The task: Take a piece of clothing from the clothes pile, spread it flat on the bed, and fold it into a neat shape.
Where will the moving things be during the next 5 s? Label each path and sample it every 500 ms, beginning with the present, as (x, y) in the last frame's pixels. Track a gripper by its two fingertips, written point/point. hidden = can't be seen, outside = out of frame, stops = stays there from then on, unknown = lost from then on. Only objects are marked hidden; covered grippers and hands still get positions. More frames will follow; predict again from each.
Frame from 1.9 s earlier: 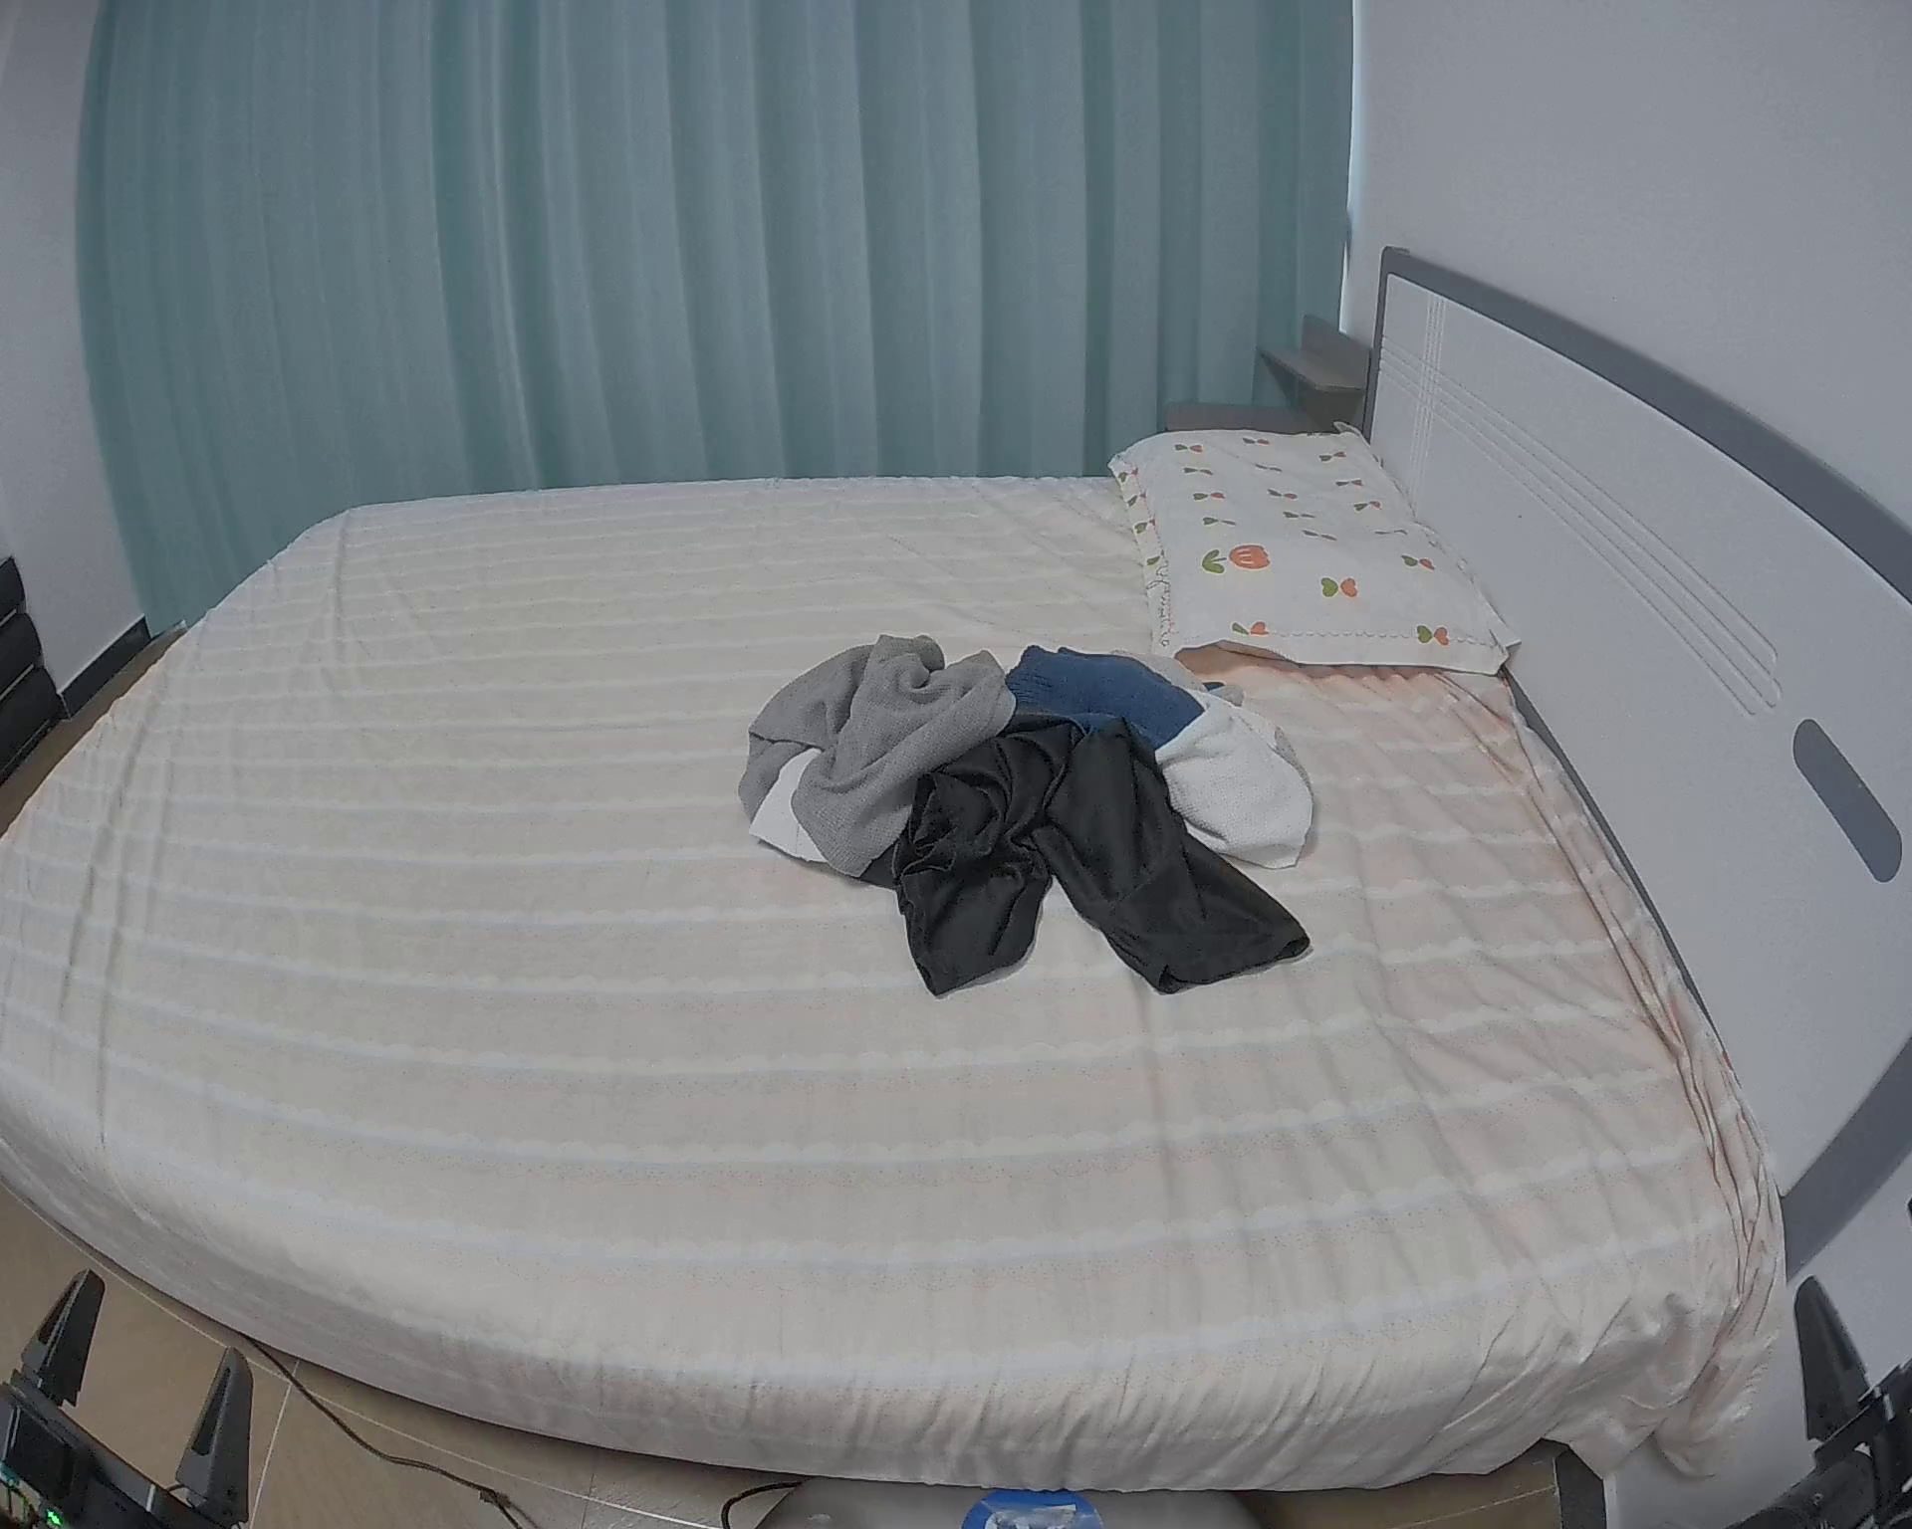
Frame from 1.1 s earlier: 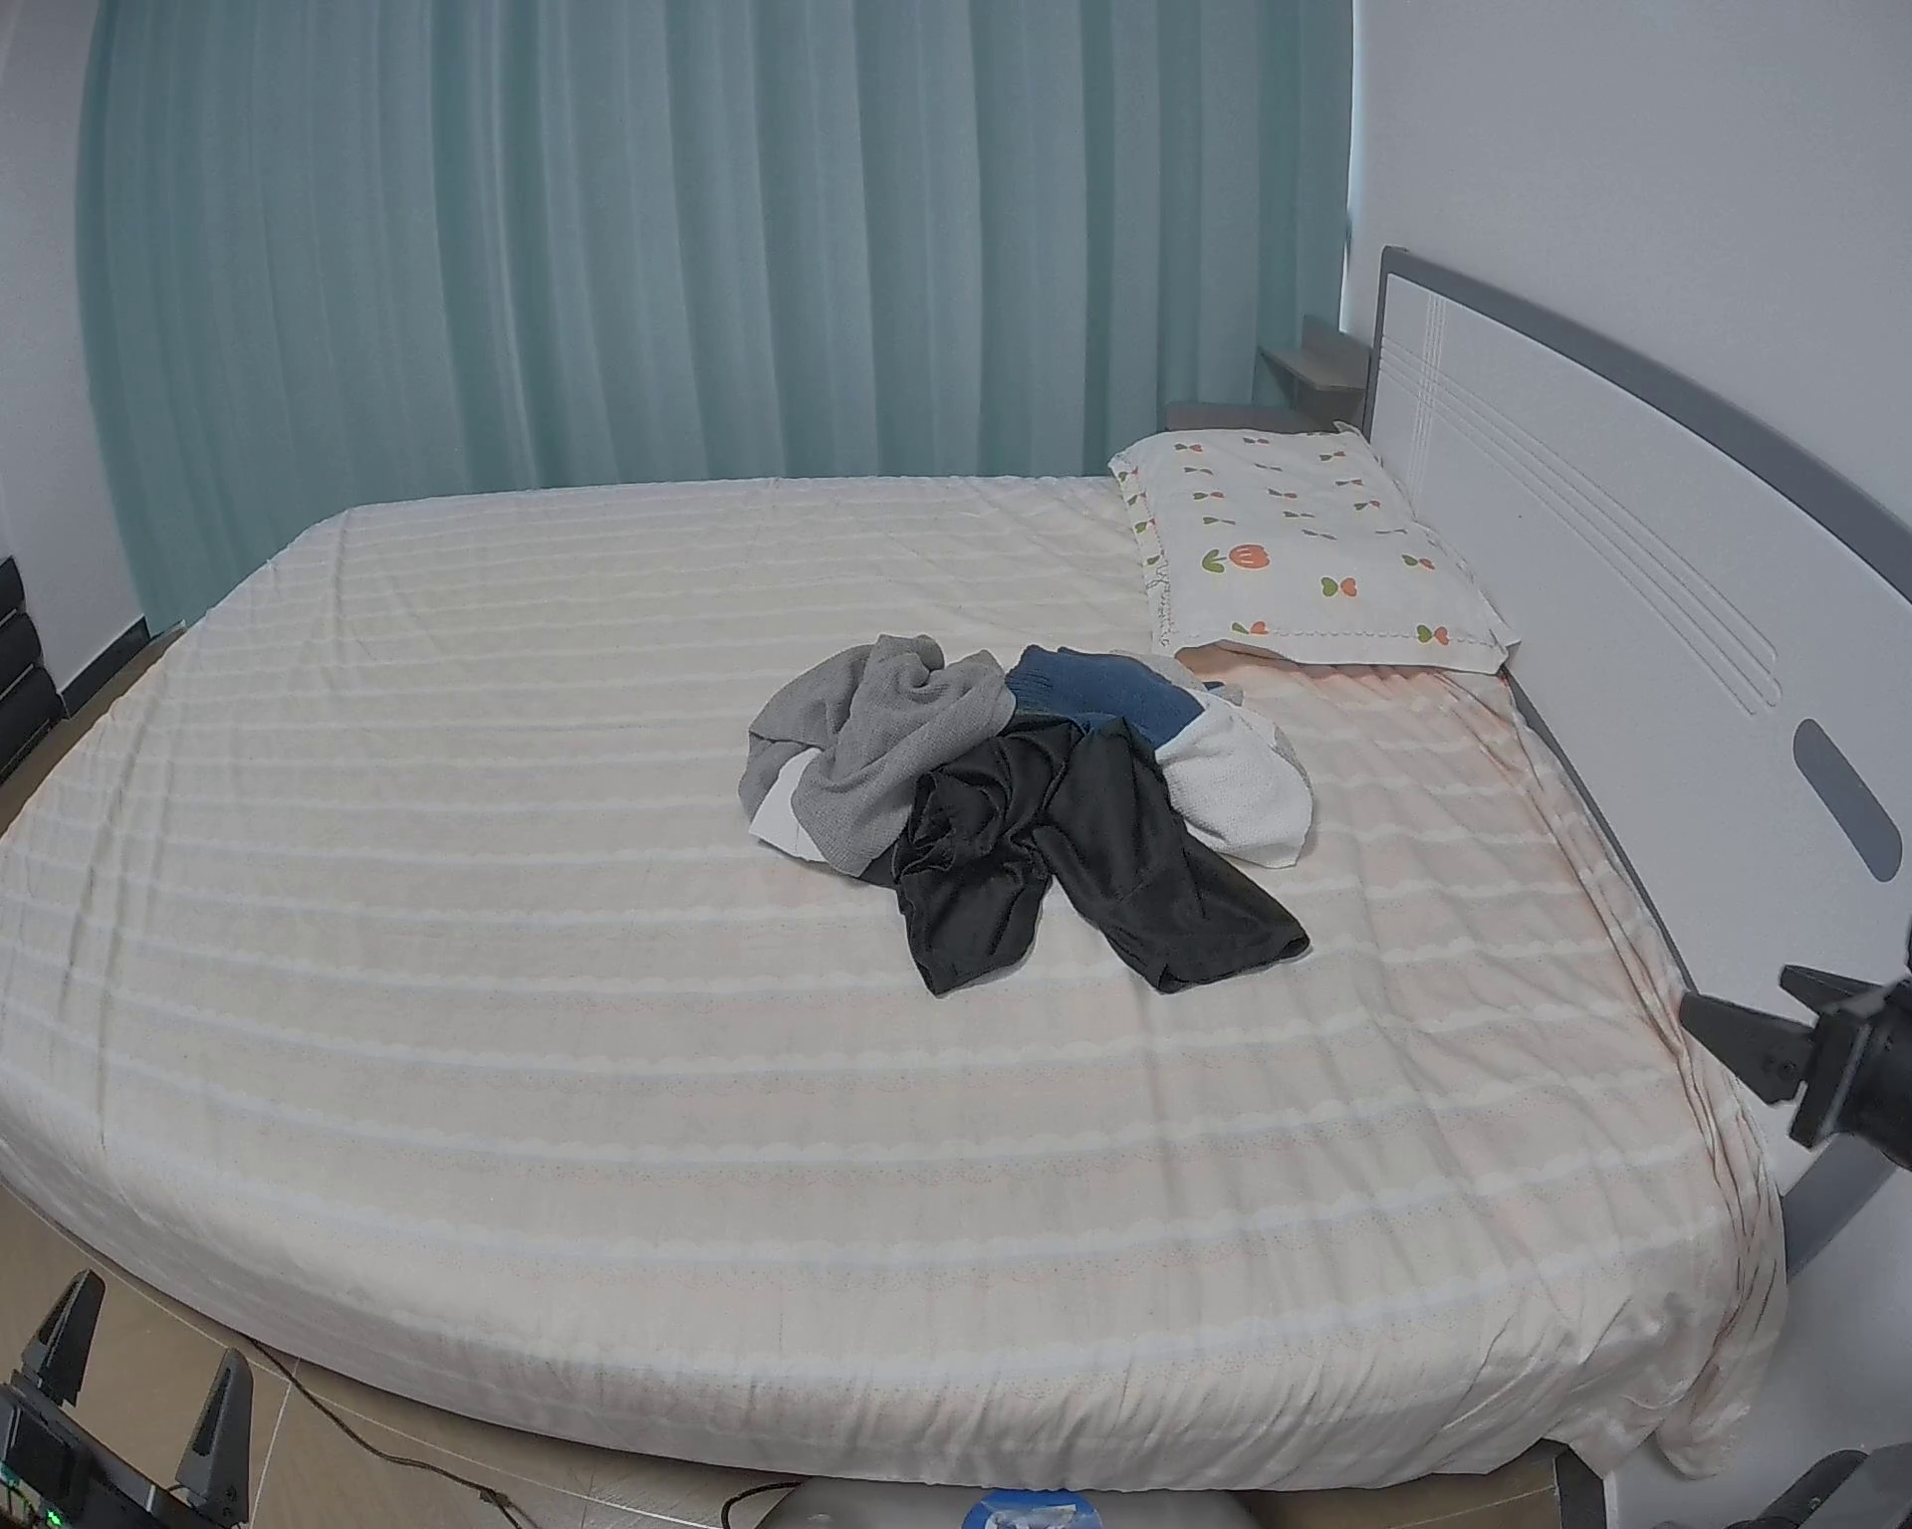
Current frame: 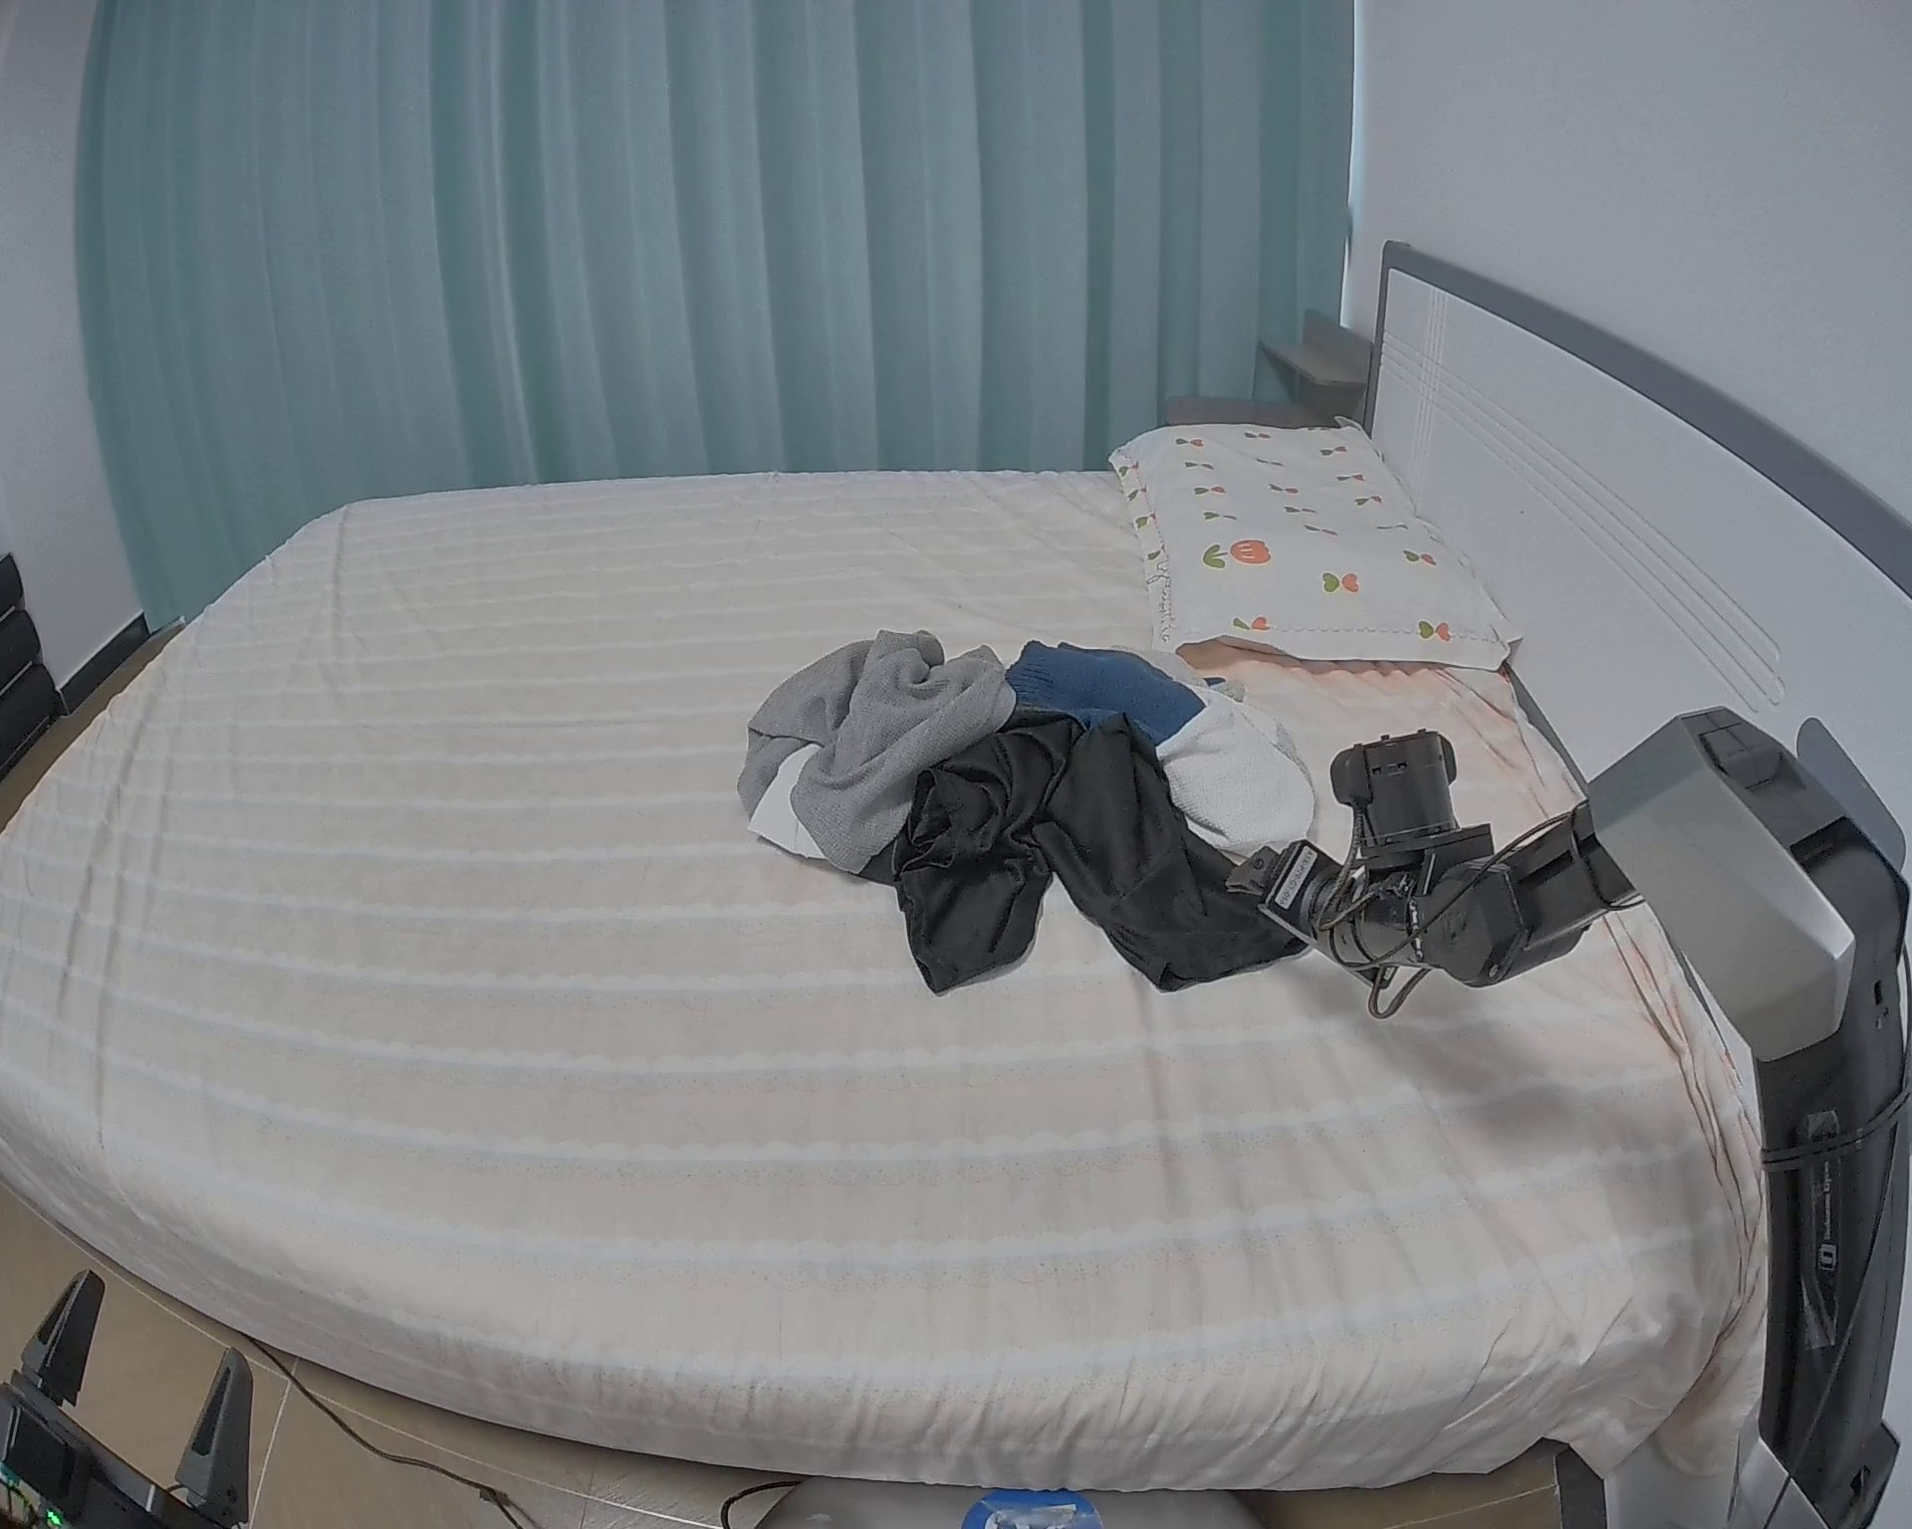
black T-shirt: (1081, 854) (1081, 854) (1081, 854) (1081, 857) (1093, 881) (1138, 938) (1171, 965) stops
robot's left gripper: (97, 1275)/(234, 1352) (97, 1275)/(234, 1352) (97, 1275)/(234, 1352) (97, 1275)/(234, 1352) (97, 1275)/(234, 1352) (93, 1269)/(236, 1354) outside/(21, 1145) (231, 1060)/(375, 1146) (594, 1088)/(762, 1154) (821, 1046)/(985, 1095) (909, 1017)/(1061, 1065)
robot's right gripper: (1241, 870)/(1335, 940) (1200, 880)/(1286, 953) (1222, 905)/(1231, 913) (1230, 964)/(1234, 968) (1285, 1003)/(1290, 1007) (1398, 1011)/(1403, 1014) (1430, 928)/(1433, 933) (1406, 884)/(1410, 889) (1384, 896)/(1388, 901) (1378, 888)/(1382, 893) (1353, 885)/(1357, 890)

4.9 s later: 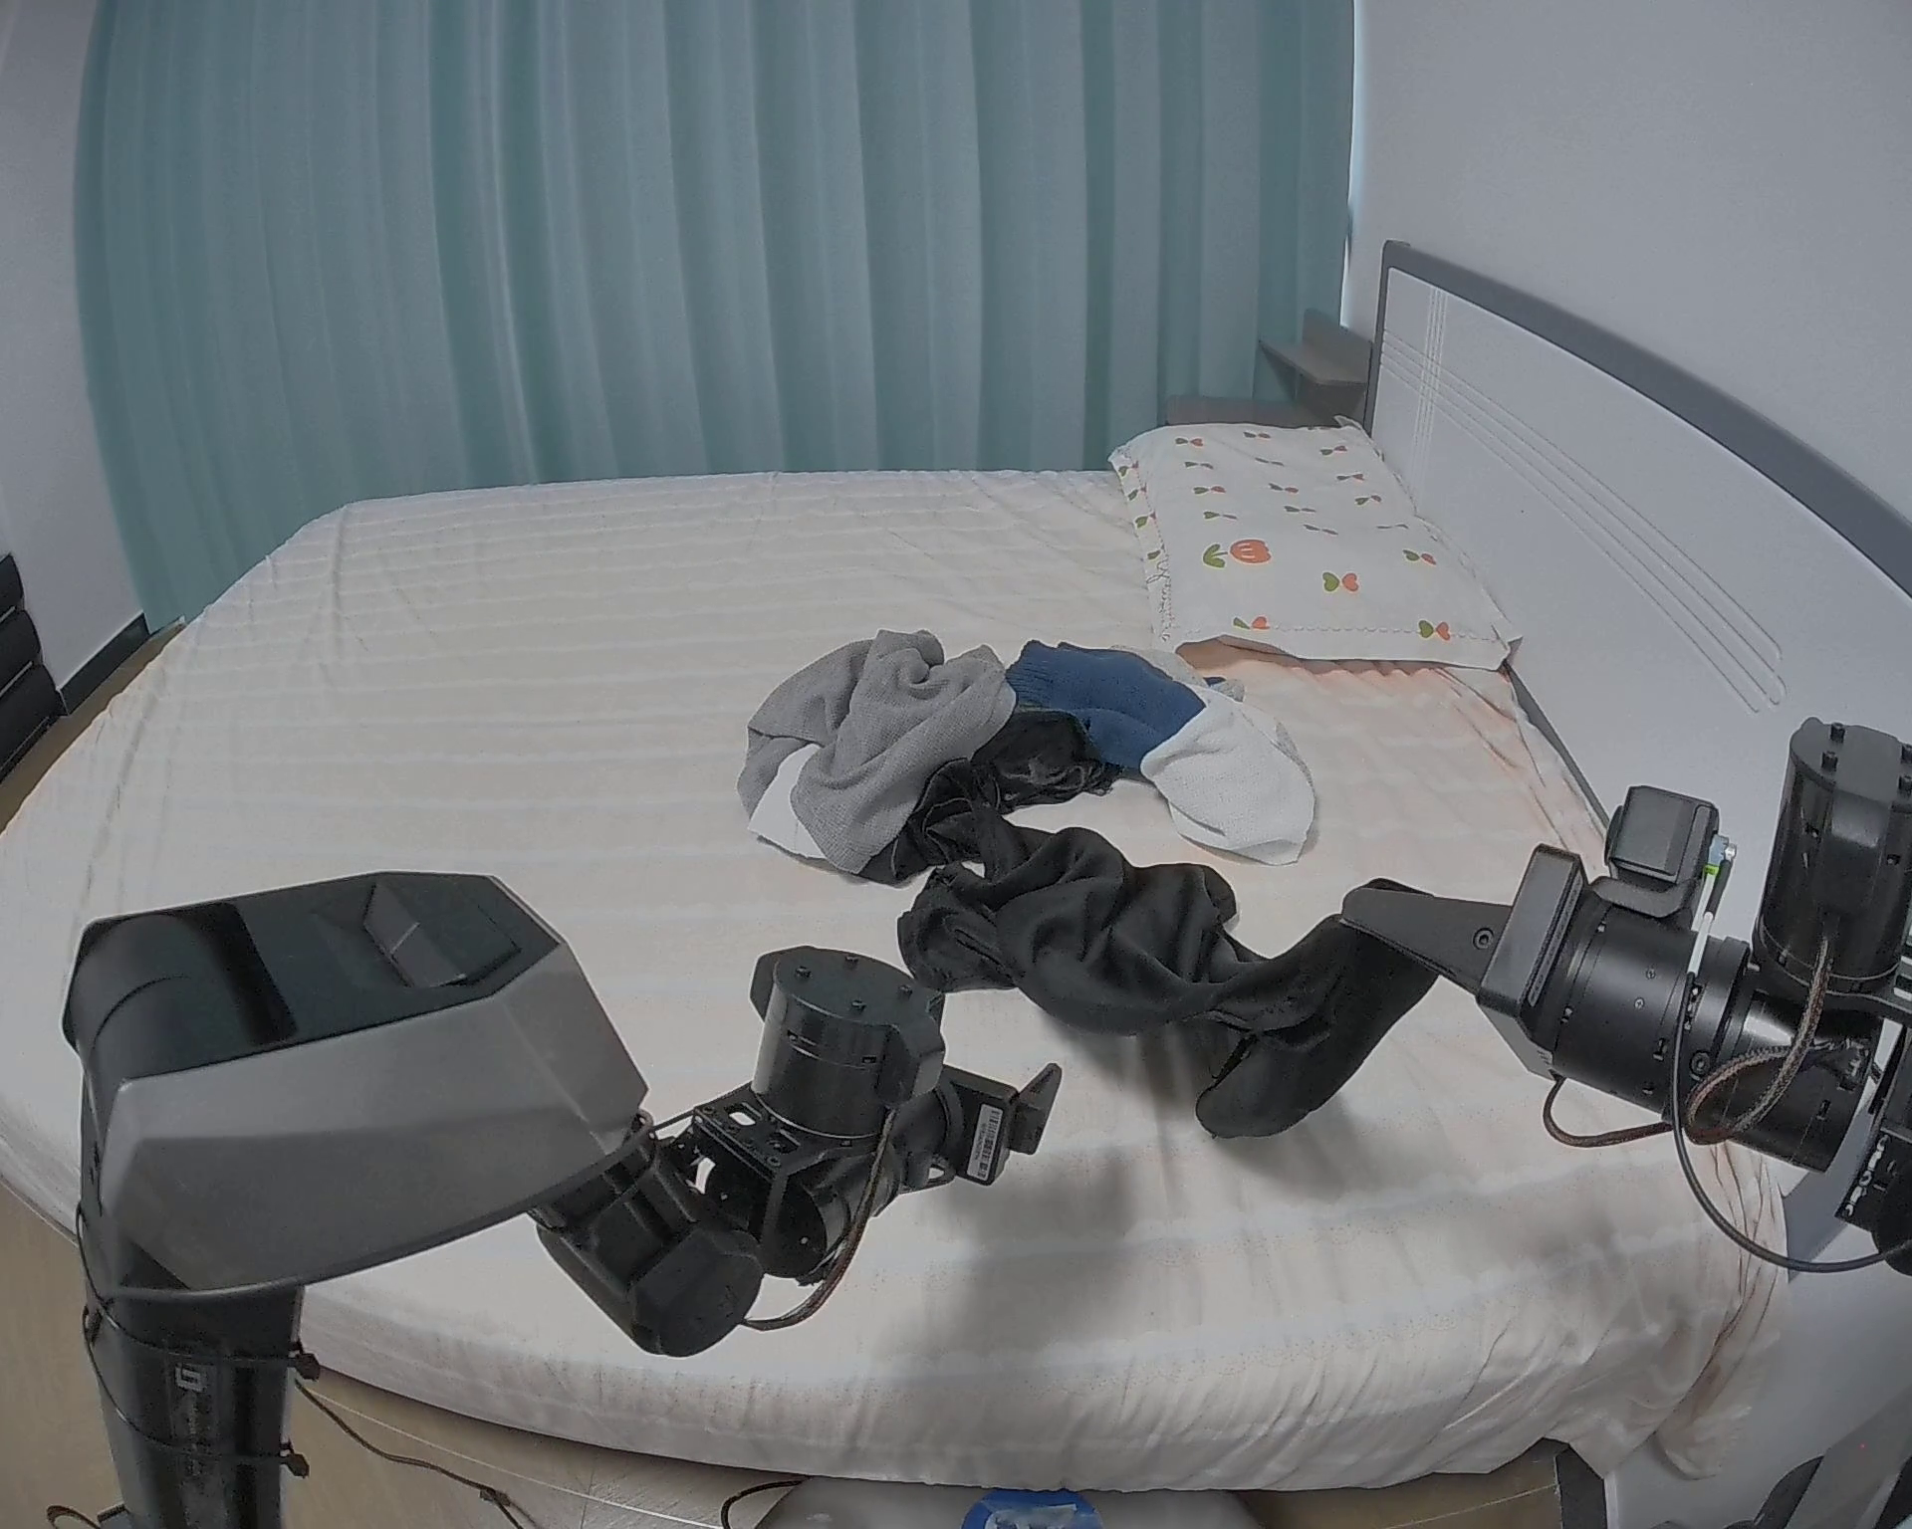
black T-shirt: (1159, 968) (1177, 947) (1185, 960) (1193, 972) (1201, 985) (1225, 914) (1170, 962) (1114, 1009) (1119, 1009) (1117, 1000) (1112, 988)
robot's left gripper: (896, 1018)/(1050, 1066) (953, 976)/(1100, 1006) (913, 934)/(1047, 937) (938, 971)/(989, 969) (921, 946)/(931, 944) (833, 813)/(846, 809) (797, 960)/(808, 954) (804, 1000)/(816, 994) (794, 990)/(806, 983) (752, 946)/(763, 939) (706, 890)/(717, 882)
robot's right gripper: (1358, 885)/(1363, 890) (1388, 796)/(1392, 802) (1475, 700)/(1477, 707) (1475, 724)/(1478, 730) (1421, 774)/(1425, 779) (1432, 566)/(1435, 573) (1350, 739)/(1355, 744) (1329, 775)/(1335, 780) (1335, 798)/(1340, 803) (1363, 774)/(1369, 778) (1370, 722)/(1376, 727)

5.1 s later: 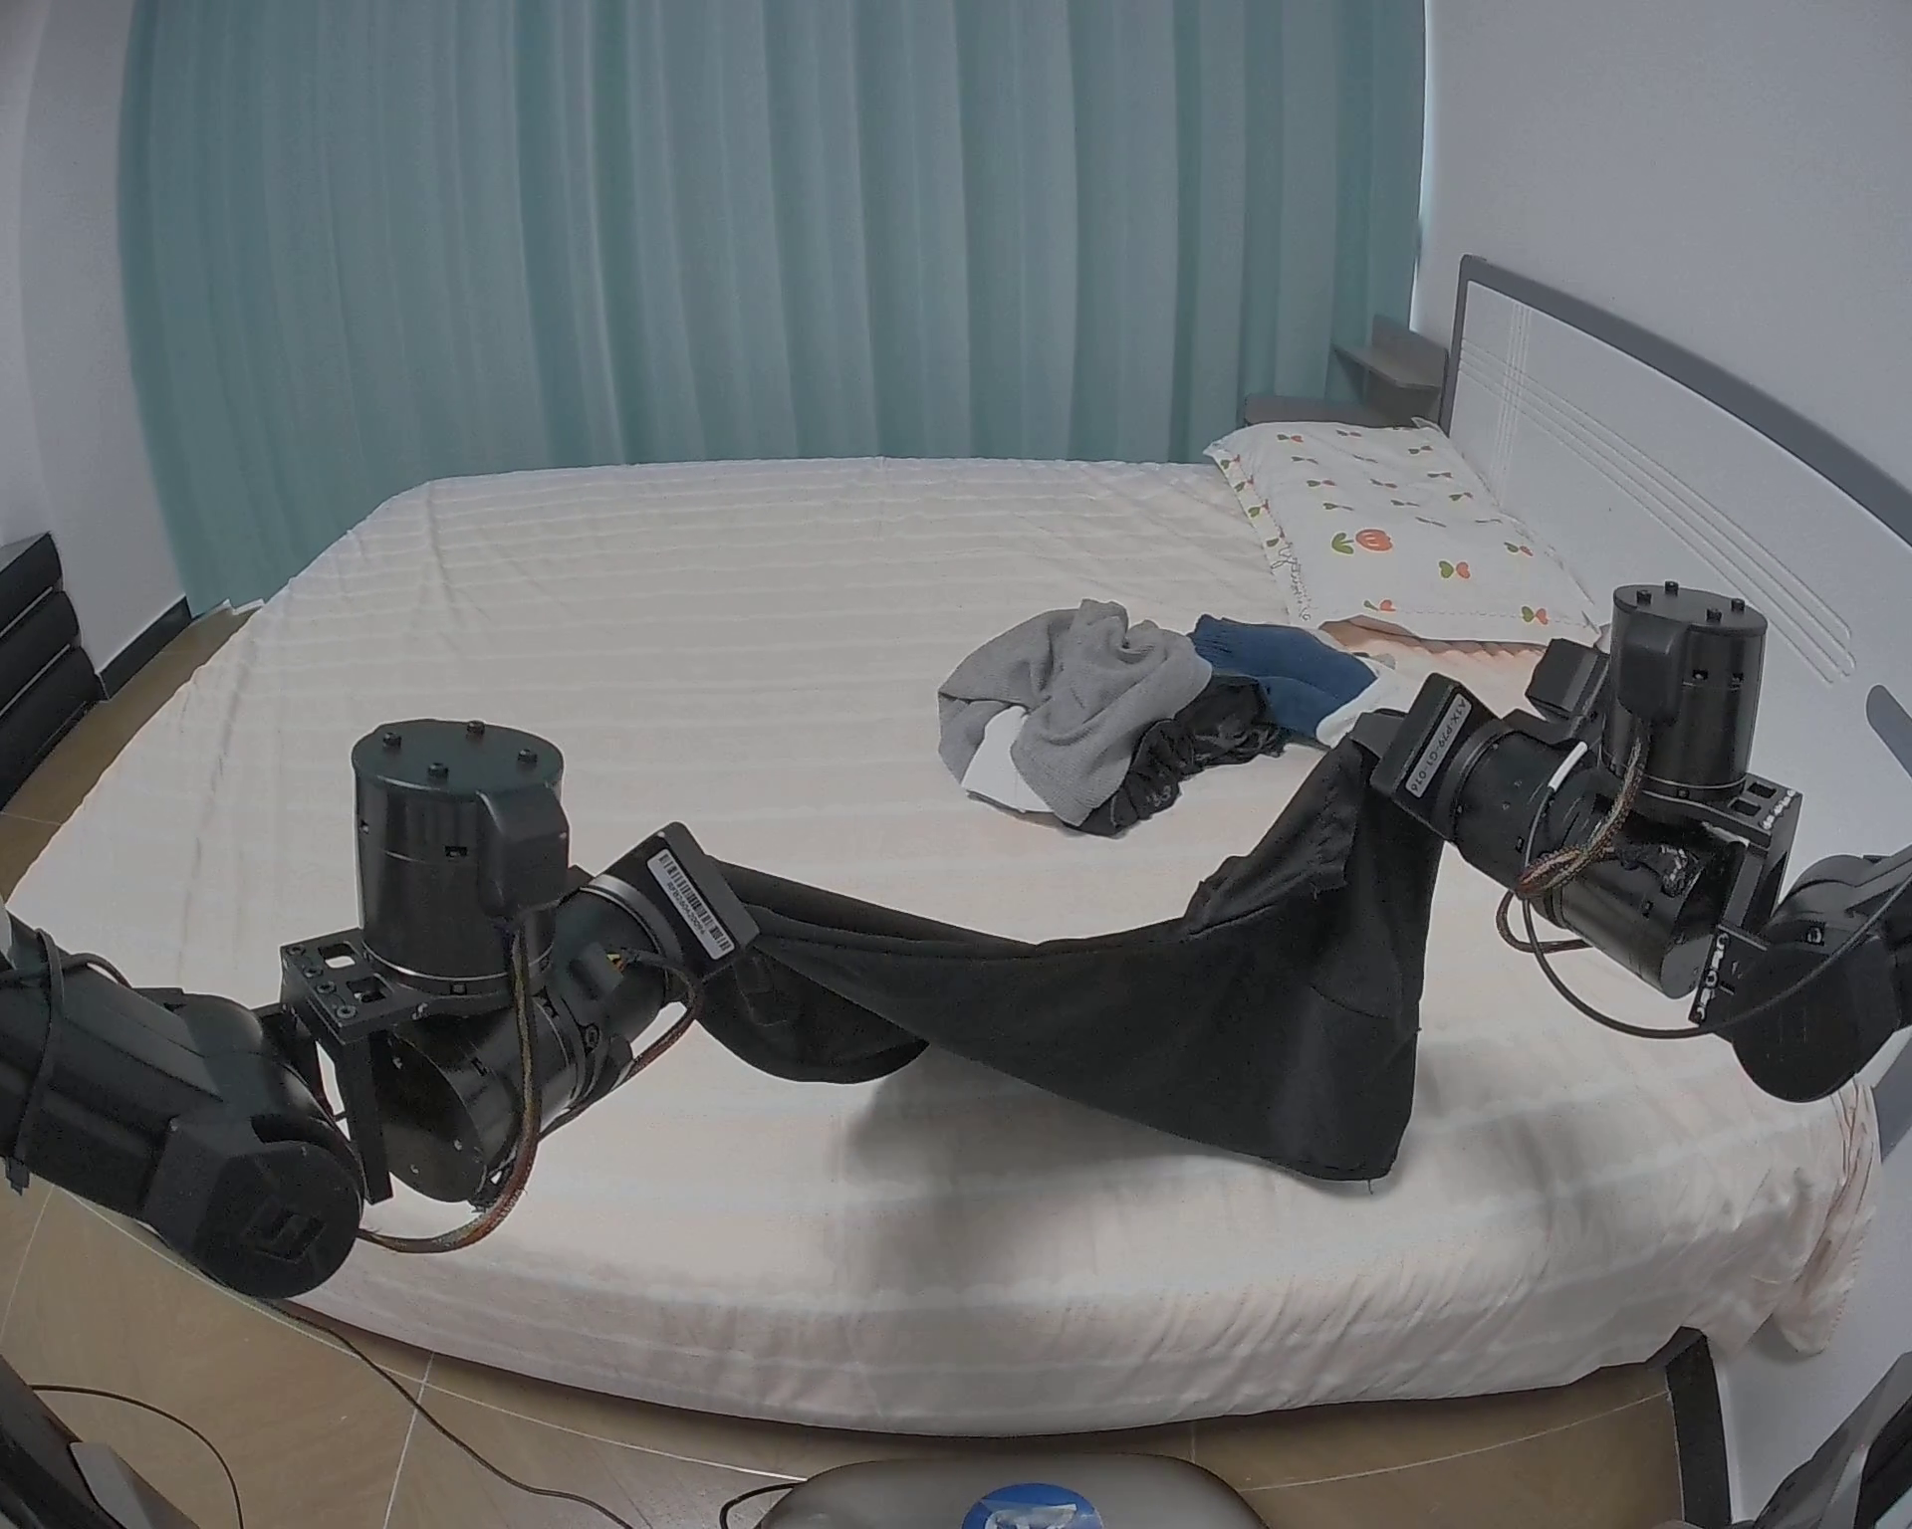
black T-shirt: (1111, 985) (1084, 975) (1056, 964) (1036, 964) (1046, 1005) (1048, 1015) (1058, 925) (1068, 834) (1071, 780) (1046, 890) (1021, 1035)
robot's left gripper: (697, 877)/(708, 870) (655, 828)/(666, 820) (609, 786)/(619, 778) (596, 794)/(606, 785) (601, 876)/(612, 868) (614, 922)/(625, 915) (571, 760)/(582, 751) (542, 602)/(553, 591) (653, 651)/(663, 641) (707, 688)/(716, 680) (747, 750)/(755, 743)
robot's right gripper: (1365, 708)/(1372, 713) (1369, 627)/(1374, 633) (1365, 583)/(1371, 589) (1357, 603)/(1363, 609) (1369, 678)/(1375, 683) (1436, 686)/(1441, 691) (1646, 331)/(1649, 341) (1656, 158)/(1660, 167) (1501, 273)/(1505, 280) (1407, 389)/(1412, 395) (1321, 522)/(1326, 526)

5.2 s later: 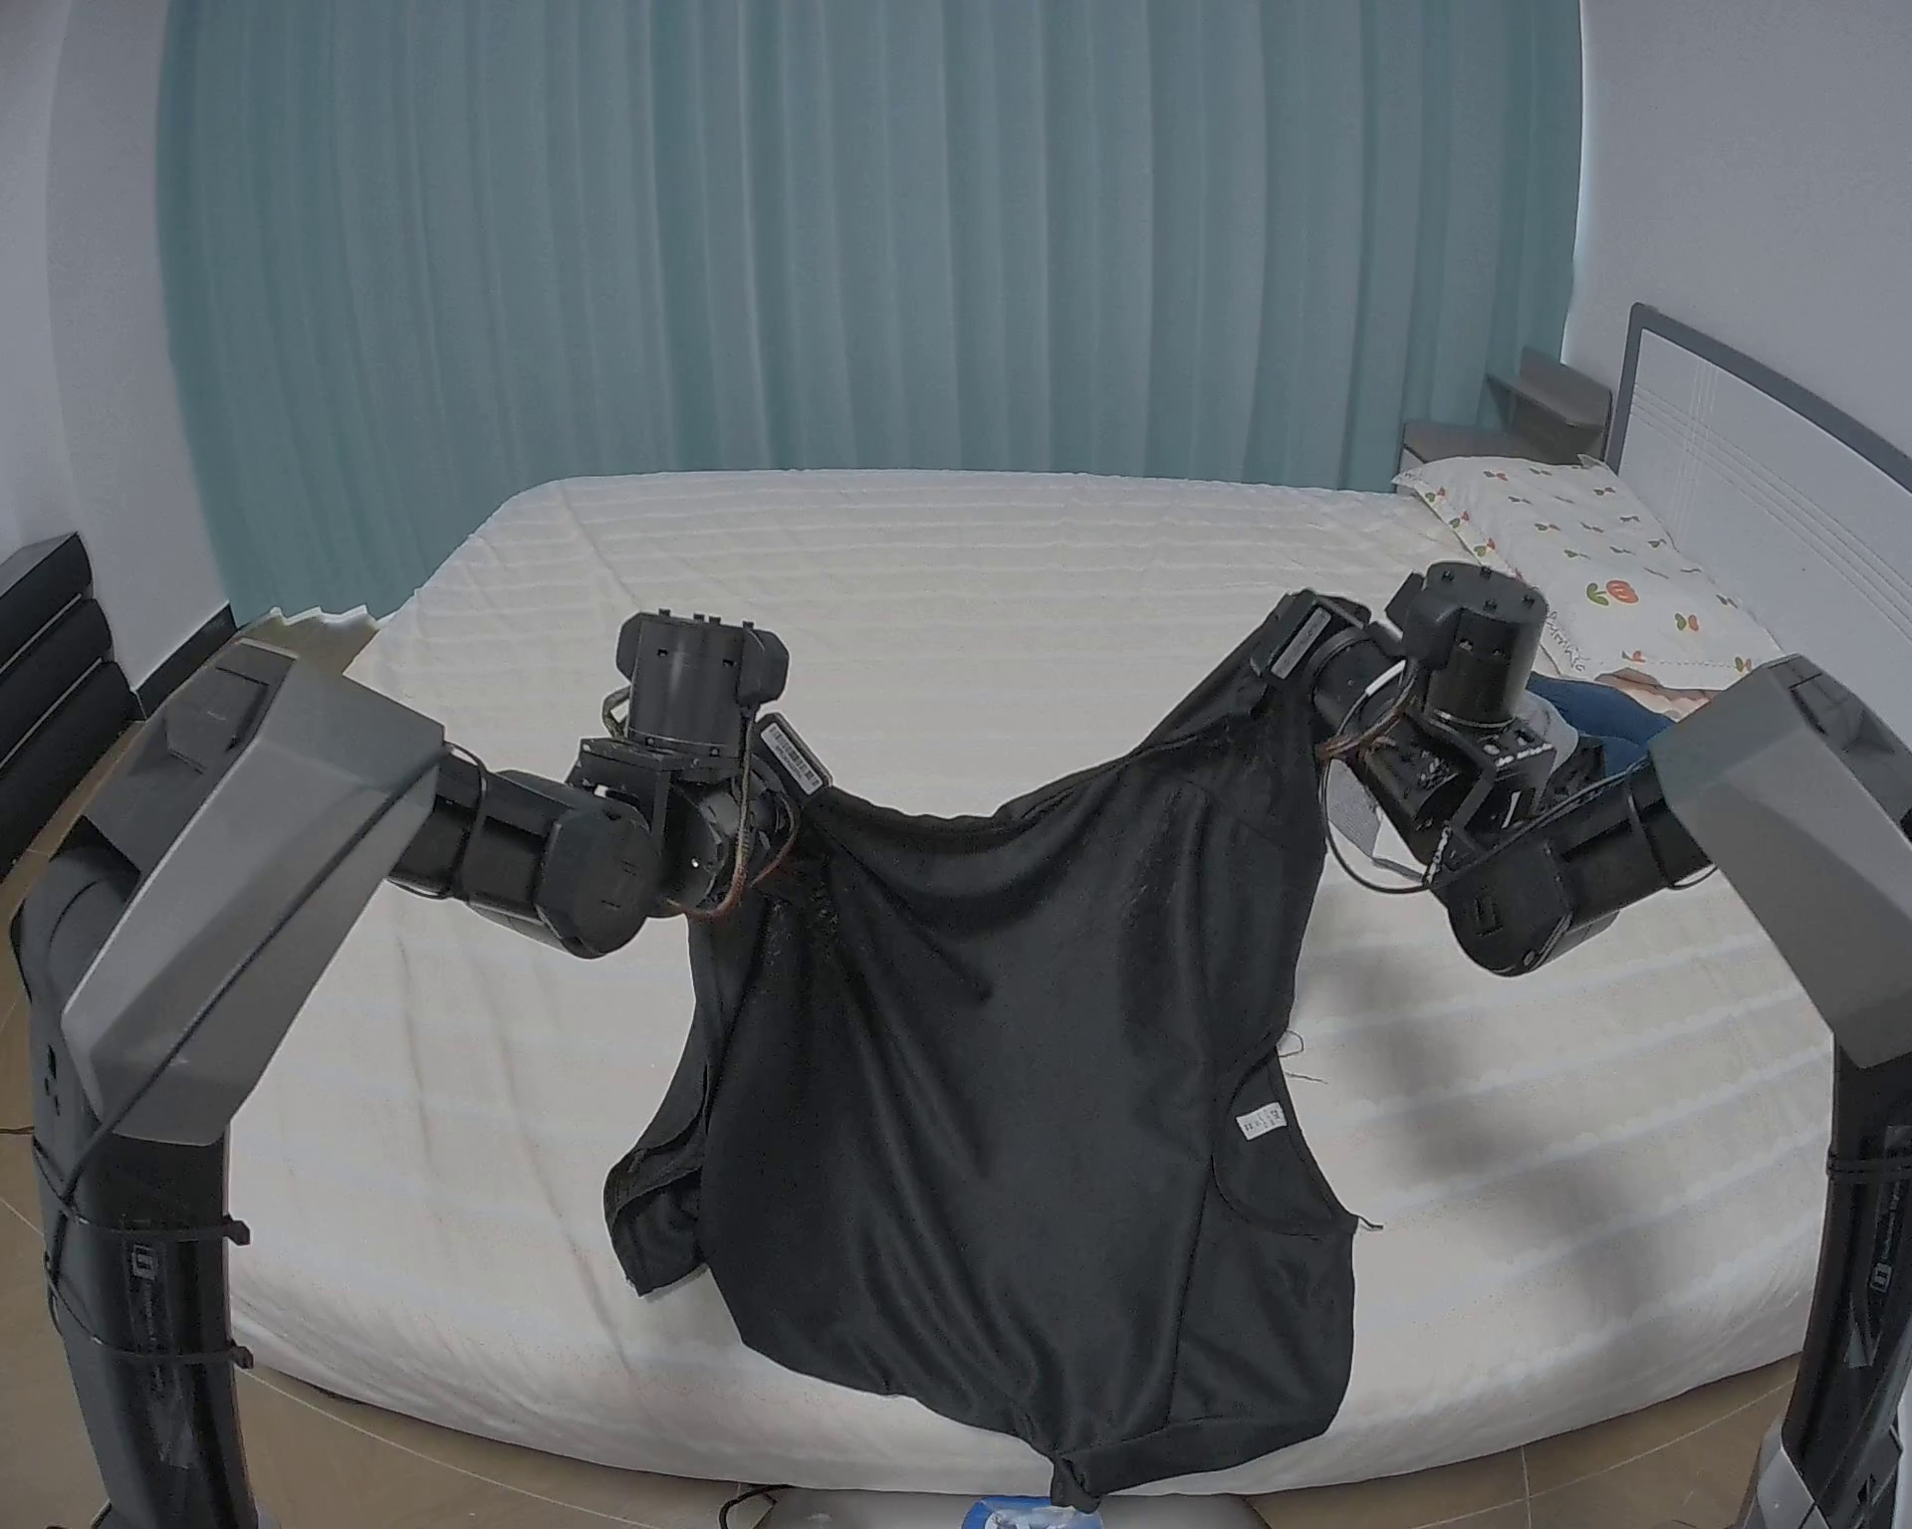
black T-shirt: (1010, 1099) (1002, 1156) (1008, 1173) (1013, 1183) (1013, 1183) (1013, 1183) (1013, 1183) (1022, 1174) (1046, 1146) (1059, 1125) (1055, 1129)
robot's left gripper: (763, 799)/(771, 792) (770, 889)/(825, 838) (659, 965)/(754, 888) (671, 1020)/(767, 936) (660, 1008)/(753, 905) (620, 1076)/(708, 974) (591, 1121)/(684, 1018) (595, 1180)/(692, 1083) (598, 1228)/(700, 1138) (618, 1250)/(730, 1174) (612, 1255)/(726, 1183)
robot's right gripper: (1289, 609)/(1294, 613) (1231, 749)/(1265, 768) (1241, 814)/(1340, 865) (1307, 893)/(1396, 950) (1342, 1018)/(1433, 1073) (1323, 1103)/(1420, 1151) (1269, 1219)/(1378, 1249) (1366, 1235)/(1371, 1237) (1500, 1050)/(1504, 1054) (1479, 959)/(1504, 978) (1424, 1059)/(1507, 1113)

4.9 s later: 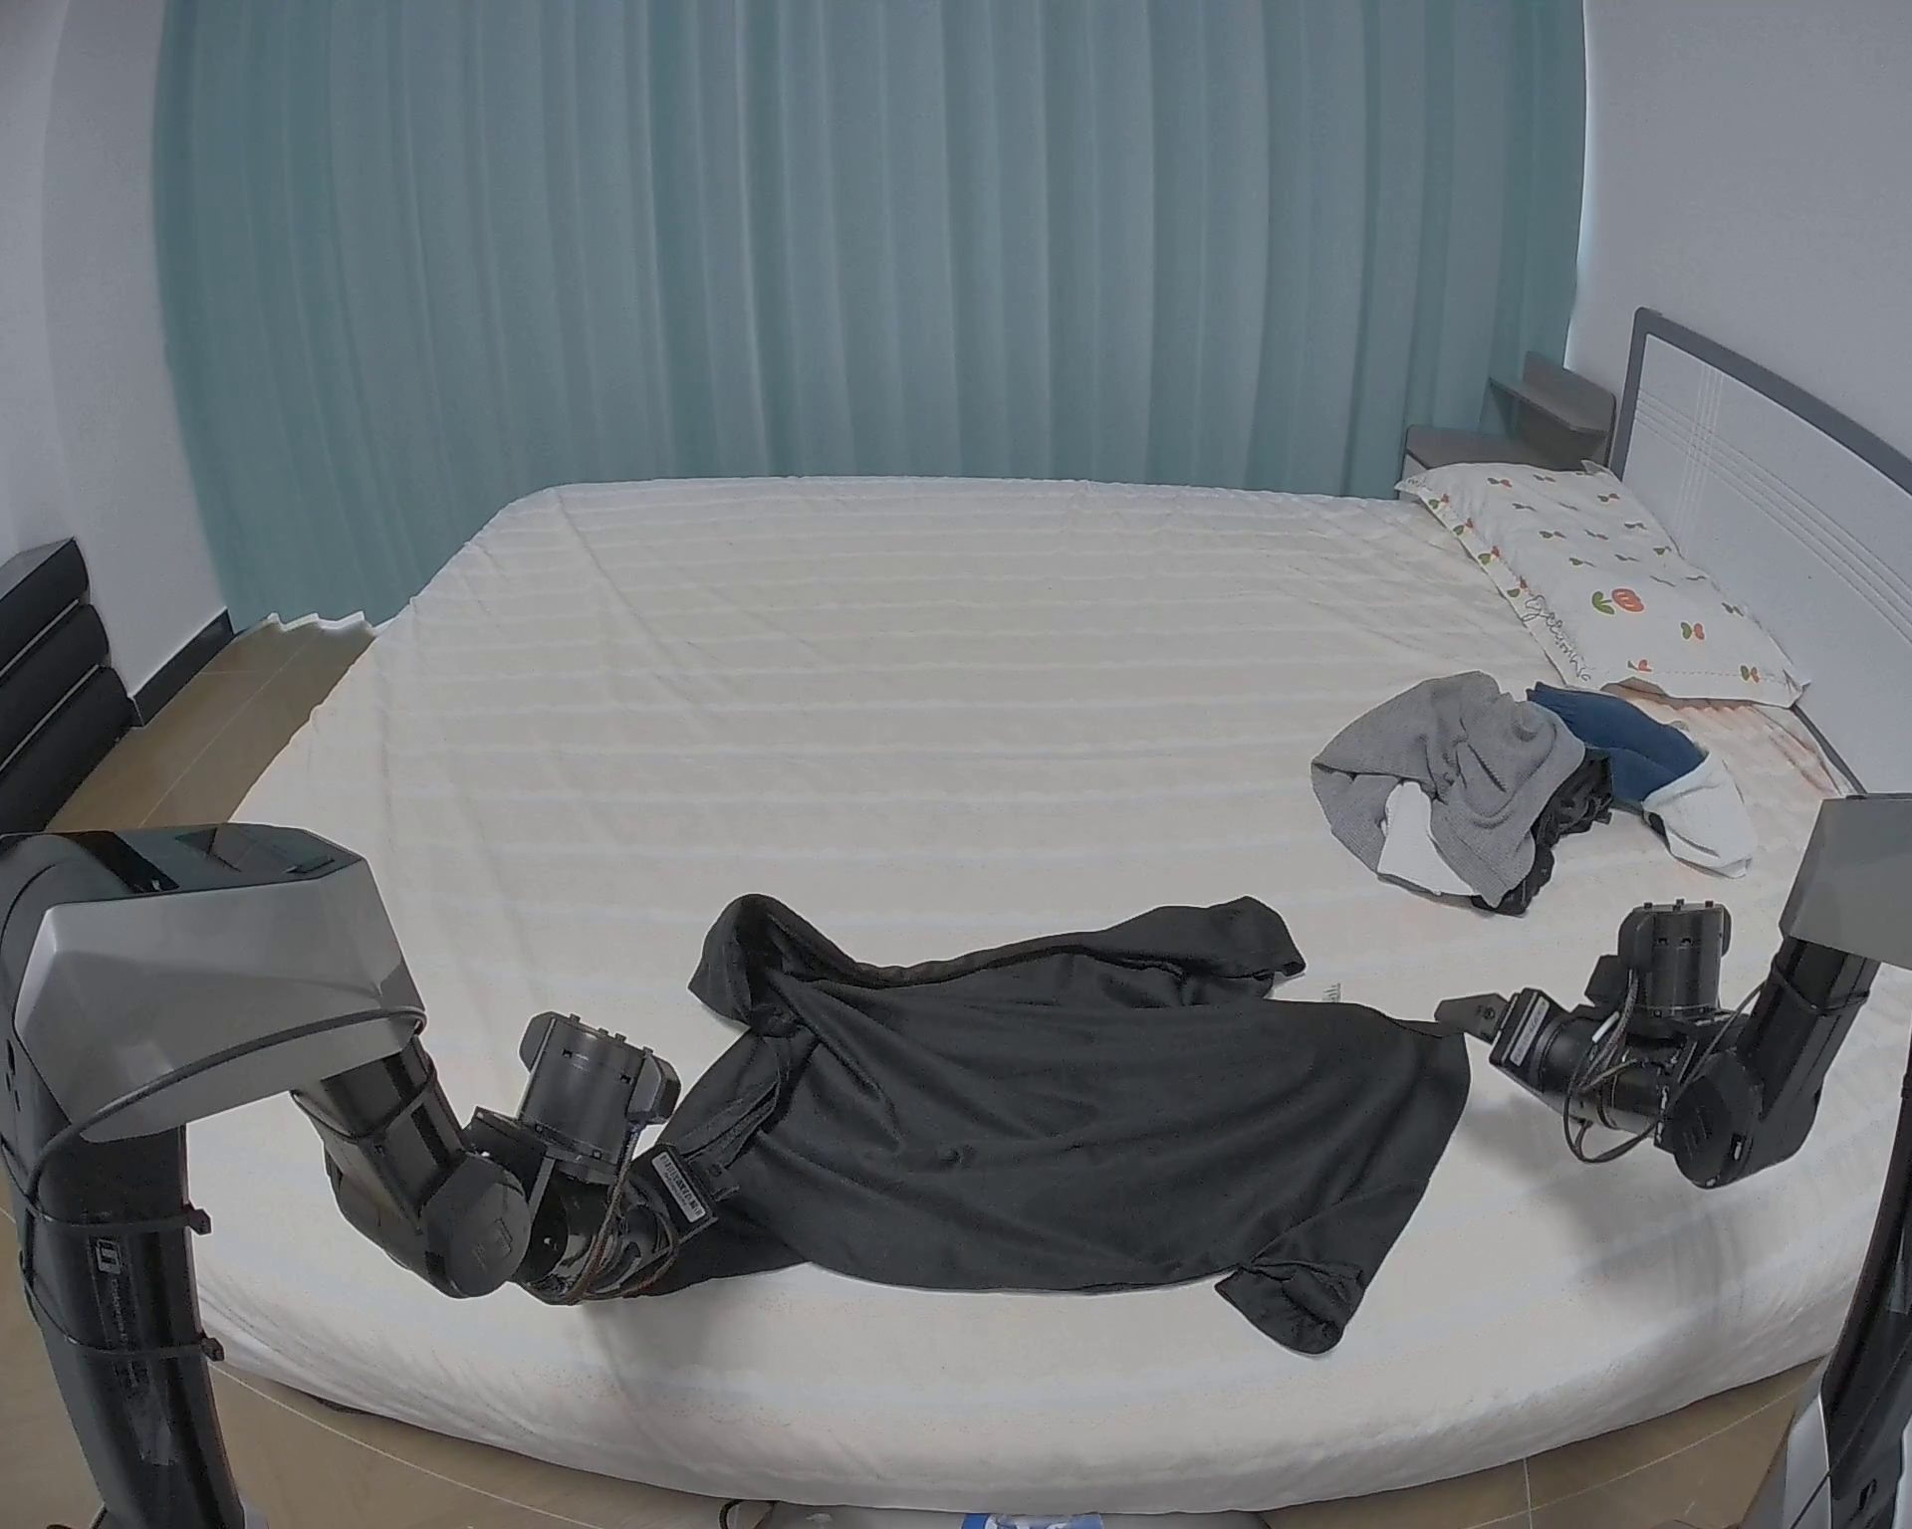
black T-shirt: (1055, 1129) (1055, 1129) (1049, 1129) (1037, 1151) (1025, 1174) (1016, 1192) (1017, 1197) (1020, 1209) (1028, 1221) (1028, 1221) (1049, 1224)
robot's left gripper: (613, 1256)/(727, 1184) (637, 1220)/(678, 1193) (622, 1225)/(628, 1221) (584, 1270)/(591, 1267) (533, 1376)/(541, 1374) (539, 1364)/(546, 1362) (542, 1370)/(549, 1368) (534, 1376)/(541, 1374) (492, 1398)/(579, 1376) (466, 1361)/(586, 1309) (471, 1342)/(583, 1277)
robot's right gripper: (1440, 1013)/(1520, 1070) (1345, 1196)/(1441, 1234) (1347, 1254)/(1387, 1263) (1427, 1293)/(1433, 1294) (1485, 1341)/(1491, 1341) (1375, 1296)/(1476, 1309) (1291, 1317)/(1379, 1327) (1418, 1391)/(1425, 1390) (1378, 1394)/(1456, 1384) (1359, 1297)/(1467, 1319) (1377, 1250)/(1478, 1283)

